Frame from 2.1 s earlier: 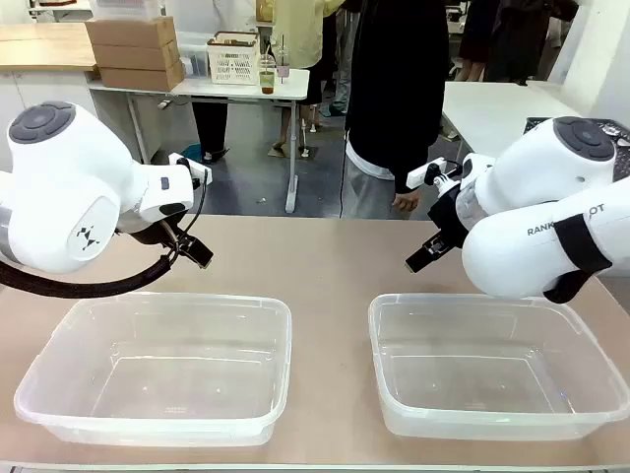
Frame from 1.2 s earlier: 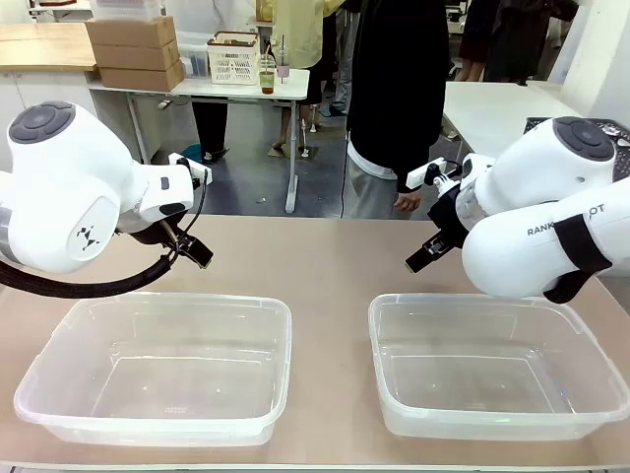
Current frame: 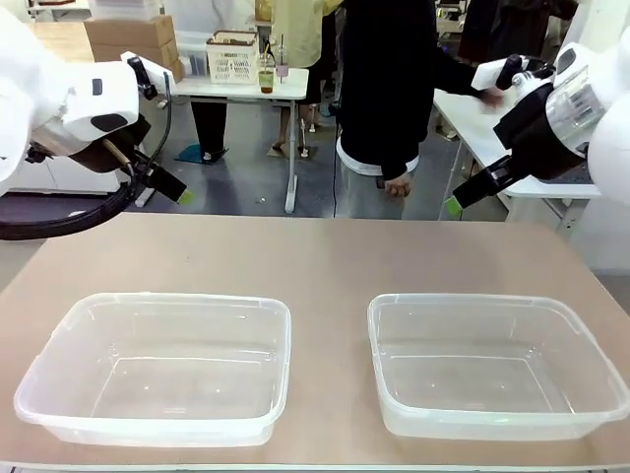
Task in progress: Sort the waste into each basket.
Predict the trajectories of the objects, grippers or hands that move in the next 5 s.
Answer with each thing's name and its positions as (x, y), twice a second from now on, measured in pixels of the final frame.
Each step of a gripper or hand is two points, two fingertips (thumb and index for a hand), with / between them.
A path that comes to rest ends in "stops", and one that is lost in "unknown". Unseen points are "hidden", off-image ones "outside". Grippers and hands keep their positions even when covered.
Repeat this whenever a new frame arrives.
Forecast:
dark gray lattice basket: (583, 151) (575, 160) (529, 224) (516, 245) stops
crushed black Pepsi can: hidden hidden (565, 262) (560, 268) (556, 273) (556, 273) (555, 267) (553, 258) hidden hidden hidden
crushed red cola can: hidden hidden (495, 239) (491, 245) (487, 249) hidden hidden hidden hidden hidden hidden
hand on the left: (407, 191)/(402, 197) (360, 197)/(357, 204) (328, 203)/(326, 212) (358, 195)/(355, 207) (385, 188)/(381, 201) outside outside (498, 224)/(511, 236) (498, 216)/(499, 233) outside outside
hand on the right: (489, 106)/(502, 106) (542, 125)/(555, 123) (535, 183)/(553, 181) (535, 176)/(551, 188) (535, 193)/(548, 211) (530, 247)/(553, 258) (523, 241)/(561, 252) (506, 211)/(533, 225) (507, 194)/(521, 202) (501, 181)/(518, 192) (486, 175)/(502, 189)
robot's left gripper: (184, 199)/(149, 174) (80, 170)/(86, 177) (31, 134)/(49, 167) (33, 143)/(50, 171) (15, 189)/(14, 197) outside outside (53, 316)/(26, 308) (90, 304)/(53, 297) (98, 326)/(51, 319) (91, 322)/(42, 317)
robot's right gripper: (491, 189)/(452, 205) (605, 171)/(602, 133) outside outside (538, 215)/(510, 177) (392, 326)/(338, 321) (334, 367)/(264, 360) (309, 377)/(240, 369) (312, 387)/(247, 379) (306, 372)/(244, 361) (296, 377)/(247, 368)

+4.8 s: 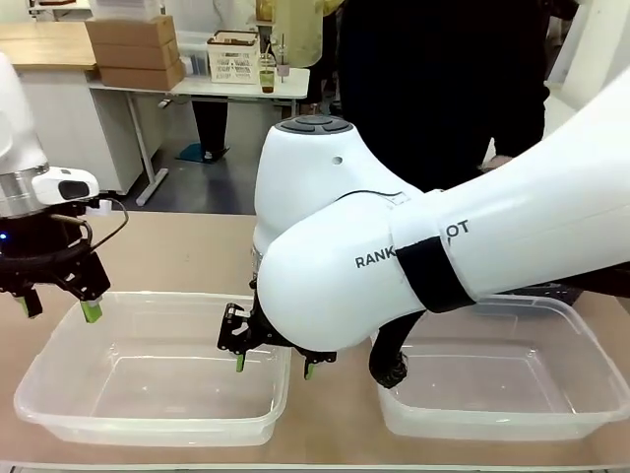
clear plastic bin: (157, 367) (157, 367) (154, 367) (162, 337) (173, 298) (178, 295) (267, 287) (330, 280) (340, 280) stops
crushed black Pepsi can: hidden hidden hidden hidden (539, 278) (541, 278) (535, 270) (532, 267) (533, 268) (532, 268) (528, 191)
hand on the left: outside (475, 189)/(472, 212) outside outside (500, 213)/(488, 229) (502, 216)/(492, 229) outside outside (471, 203)/(467, 223) (468, 199)/(463, 218) (460, 175)/(456, 194)
hand on the right: (486, 175)/(502, 189) outside outside outside (506, 235)/(534, 260) (510, 236)/(537, 263) (518, 241)/(535, 256) (524, 239)/(536, 249) (527, 239)/(538, 250) (524, 252)/(538, 261) (530, 177)/(539, 196)
robot's left gripper: (89, 320)/(37, 315) (74, 330)/(66, 329) (77, 328)/(71, 327) (76, 326)/(71, 326) (86, 254)/(81, 254) (99, 240)/(95, 240) (159, 233)/(155, 233) (219, 240)/(214, 241) stops
robot's right gripper: (303, 375)/(241, 364) (285, 378)/(263, 375) (280, 373)/(273, 372) (284, 377)/(278, 376) (303, 330)/(296, 329) (323, 305)/(316, 304) (397, 288)/(390, 288) (465, 269)/(459, 269) stops

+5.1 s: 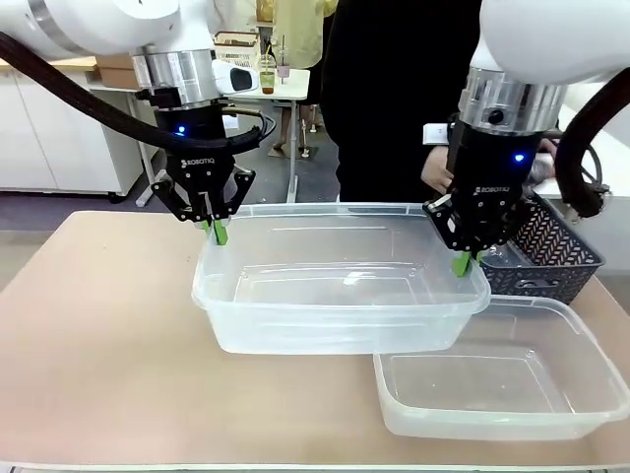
crushed black Pepsi can: (527, 171) (382, 126) (326, 256) (310, 281) (298, 286) (298, 286) (301, 284) stops
crushed red cola can: hidden hidden hidden (457, 135) (369, 195) (348, 224) (348, 242) (348, 260) stops
crushed red cola can: hidden hidden hidden hidden hidden hidden hidden (370, 266) (385, 289) (400, 312) (400, 312)
hand on the left: (459, 169)/(454, 188) (374, 118)/(377, 141) (364, 195)/(343, 219) (431, 137)/(429, 167) (383, 169)/(376, 199) (370, 195)/(359, 222) (373, 212)/(362, 236) (376, 229)/(365, 250) (345, 207)/(336, 226) (304, 179)/(304, 199) (256, 161)/(287, 201)
hand on the right: (532, 158)/(539, 179) outside (512, 197)/(527, 205) outside outside outside outside outside outside (511, 156)/(511, 176) (434, 148)/(411, 196)

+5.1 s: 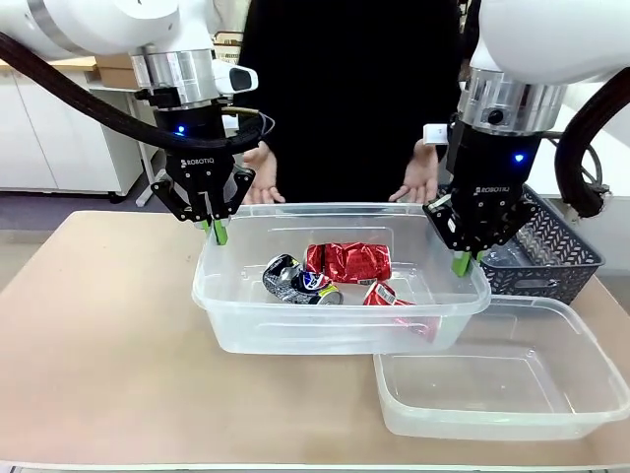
clear plastic bin: (340, 280) (323, 259) (306, 238) (309, 238) (310, 238) (309, 237) (305, 234) (303, 235) (300, 236) (298, 233) (291, 209)
crushed black Pepsi can: (302, 283) (287, 260) (273, 236) (276, 236) (278, 236) (277, 235) (275, 233) (273, 234) (271, 235) (269, 232) (267, 210)
crushed red cola can: (348, 263) (333, 246) (319, 230) (321, 229) (322, 230) (321, 228) (318, 226) (316, 227) (314, 228) (313, 225) (308, 204)
crushed red cola can: (400, 312) (380, 282) (360, 252) (363, 253) (364, 253) (363, 252) (358, 248) (356, 250) (353, 251) (351, 248) (341, 224)
hand on the left: (246, 158)/(283, 201) (235, 172)/(263, 216) (224, 187)/(243, 231) (226, 186)/(245, 231) (226, 186)/(246, 231) (228, 184)/(246, 229) (231, 177)/(246, 225) (230, 178)/(245, 226) (228, 179)/(243, 227) (227, 177)/(243, 224) (216, 156)/(223, 202)
hand on the right: (418, 146)/(391, 200) (402, 168)/(375, 216) (386, 189)/(359, 232) (387, 189)/(362, 232) (388, 189)/(362, 232) (384, 187)/(361, 230) (375, 182)/(356, 227) (376, 181)/(355, 227) (374, 181)/(353, 227) (369, 182)/(351, 224) (363, 165)/(346, 205)
robot's left gripper: (221, 241)/(216, 242) (219, 220)/(215, 220) (217, 212)/(213, 212) (218, 212)/(214, 212) (218, 212)/(214, 212) (238, 200)/(191, 200) (231, 162)/(191, 169) (229, 174)/(180, 185) (230, 168)/(180, 180) (222, 163)/(171, 173) (172, 176)/(113, 186)
robot's right gripper: (466, 271)/(460, 272) (419, 233)/(414, 233) (407, 228)/(402, 228) (410, 227)/(406, 228) (410, 227)/(406, 228) (420, 217)/(394, 218) (409, 182)/(376, 172) (424, 171)/(378, 154) (423, 165)/(378, 146) (436, 163)/(390, 144) (626, 179)/(565, 158)

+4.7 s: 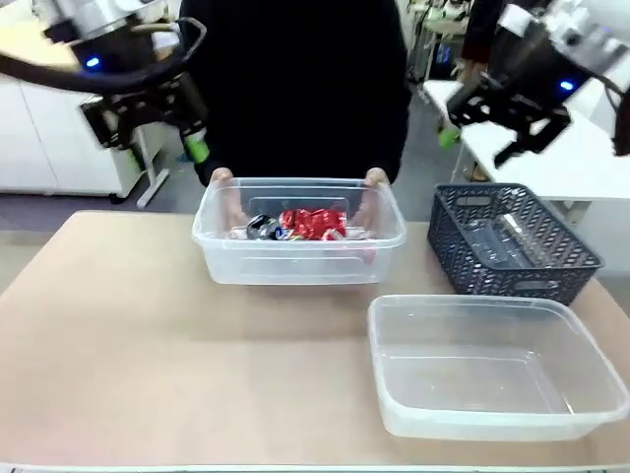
clear plastic bin: (298, 232) (286, 194) (182, 172) (96, 233) (96, 234) (96, 236) stops
clear plastic bin: (494, 366) (494, 366) (494, 366) (494, 366) (494, 366) (494, 366) (494, 366) (494, 366) (493, 362) (470, 355) (392, 322)
crushed black Pepsi can: (270, 231) (266, 196) (193, 161) (122, 222) (123, 224) (124, 226) (125, 229) stops
crushed red cola can: (313, 224) (305, 191) (182, 179) (130, 239) (130, 242) (130, 245) (131, 247) stops
crushed red cola can: (350, 246) (335, 209) (173, 185) (75, 258) (78, 262) (81, 265) (84, 269) (87, 272) stops
small water bottle with blue cap and pink label: (527, 246) (527, 246) (527, 246) (527, 246) (527, 249) (528, 251) (529, 253) stops
hand on the left: (227, 175)/(244, 222) (208, 144)/(209, 189) (135, 134)/(120, 144) (79, 189)/(65, 187) (180, 191)/(163, 200) (282, 193)/(262, 212) (383, 196)/(360, 225) (485, 198)/(459, 237) (494, 219)/(475, 235) (501, 221)/(485, 233) (506, 230)/(492, 244)
hand on the right: (369, 181)/(351, 222) (358, 155)/(342, 194) (224, 193)/(222, 205) (299, 190)/(311, 200) (347, 192)/(361, 209) (395, 193)/(412, 218) (443, 195)/(462, 227) (490, 197)/(513, 236) (513, 235)/(535, 254) (517, 236)/(532, 256) (514, 229)/(530, 248)
robot's left gripper: (196, 159)/(143, 170) (168, 180)/(107, 190) (352, 240)/(278, 260) (422, 323)/(340, 331) (415, 367)/(342, 371) (414, 355)/(352, 359) (387, 361)/(369, 361) (384, 365)/(373, 365) (379, 361)/(375, 361) (348, 344)/(344, 344) (259, 305)/(255, 307)
robot's right gripper: (501, 165)/(452, 143) outside/(580, 159) outside/(584, 266) outside/(598, 315) outside/(584, 350) outside/(574, 381) (606, 380)/(596, 379) (602, 367)/(583, 366) (595, 366)/(589, 366) (594, 366)/(589, 366) (512, 333)/(506, 333)

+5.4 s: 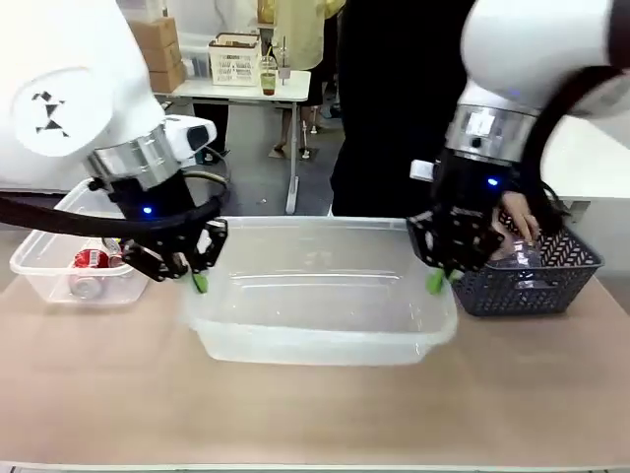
small water bottle with blue cap and pink label: (526, 256) (520, 245) (514, 233) (452, 225) (351, 219) (293, 253) (289, 285) (295, 294) (297, 299) (297, 299) (298, 321)
clear plastic cup: (504, 258) (504, 258) (504, 258) (508, 258) (514, 257) (458, 183) (350, 164) (302, 214) (299, 266) (299, 269) (298, 276)
large clear plastic bottle: (497, 246) (494, 247) (491, 248) (489, 248) (489, 248) (489, 248) (491, 248) (449, 193) (377, 102) (287, 193) (307, 230)
hand on the left: (510, 239)/(497, 256) (503, 220)/(494, 238) (497, 200)/(491, 219) (441, 196)/(437, 218) (353, 202)/(350, 229) (374, 148)/(369, 173) (350, 155)/(342, 173) (334, 158)/(331, 172) (375, 111)/(383, 124) (327, 197)/(309, 218) (348, 225)/(320, 235)
hand on the right: (511, 223)/(529, 241) (511, 212)/(528, 231) (512, 201)/(527, 221) (511, 215)/(530, 231) (509, 245)/(537, 254) (466, 177)/(482, 193) (463, 182)/(477, 206) (443, 176)/(457, 206) (382, 100)/(387, 138) (389, 127)/(385, 146) (404, 144)/(411, 156)
robot's left gripper: (201, 286)/(197, 287) (210, 275)/(206, 275) (206, 278)/(202, 279) stops
robot's right gripper: (435, 288)/(430, 287) (429, 272)/(424, 271) stops

